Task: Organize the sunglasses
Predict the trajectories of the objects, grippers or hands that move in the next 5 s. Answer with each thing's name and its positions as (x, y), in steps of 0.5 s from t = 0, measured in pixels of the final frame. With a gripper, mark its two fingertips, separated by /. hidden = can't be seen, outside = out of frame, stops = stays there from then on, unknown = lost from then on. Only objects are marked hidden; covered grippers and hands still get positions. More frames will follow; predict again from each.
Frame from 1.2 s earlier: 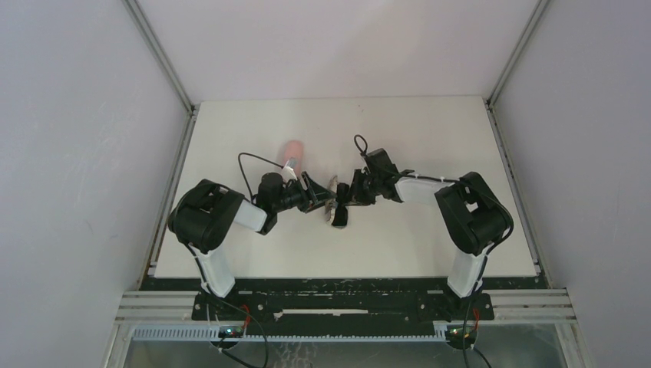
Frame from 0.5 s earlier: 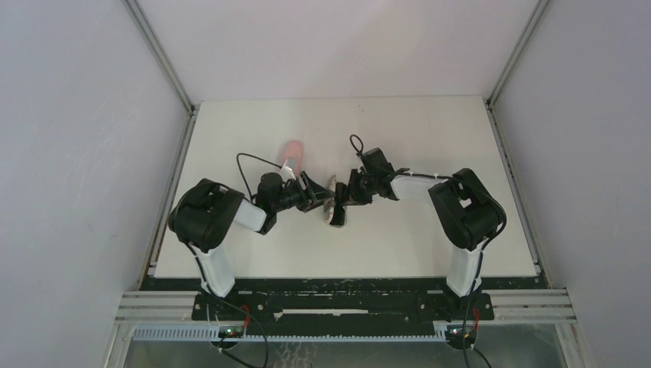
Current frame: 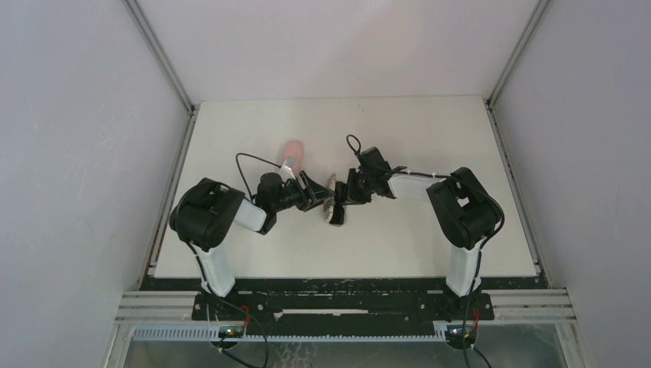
patterned glasses case: (335, 200) (336, 200) (336, 201) (336, 202) (333, 203) (331, 203) (326, 204) (323, 202) (323, 181) (325, 161) (336, 162)
left gripper: (334, 193)/(325, 201) (335, 193)/(327, 201) (335, 194)/(326, 203) (335, 196)/(326, 204) (335, 195)/(324, 203) (336, 195)/(326, 203) (334, 199)/(324, 207) (332, 197)/(321, 204) (333, 177)/(317, 180) (336, 158)/(316, 159) (347, 159)/(325, 160)
right gripper: (342, 197)/(342, 204) (343, 193)/(344, 199) (353, 199)/(353, 203) (348, 200)/(348, 205) (345, 201)/(345, 205) (344, 201)/(344, 206) (343, 202)/(343, 206) (354, 203)/(354, 207) (365, 209)/(367, 213) (376, 214)/(379, 219) (378, 216)/(384, 223)

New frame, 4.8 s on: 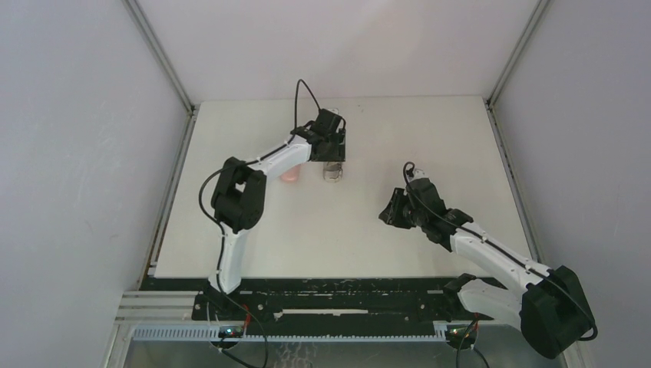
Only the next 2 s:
left gripper: (345, 158)/(323, 159) (350, 160)/(328, 161) (351, 160)/(329, 162) (334, 144)/(328, 152) (275, 177)/(271, 203)
right gripper: (379, 215)/(384, 221) (378, 217)/(385, 225) (381, 211)/(390, 222) (389, 204)/(401, 222) (409, 199)/(422, 228)

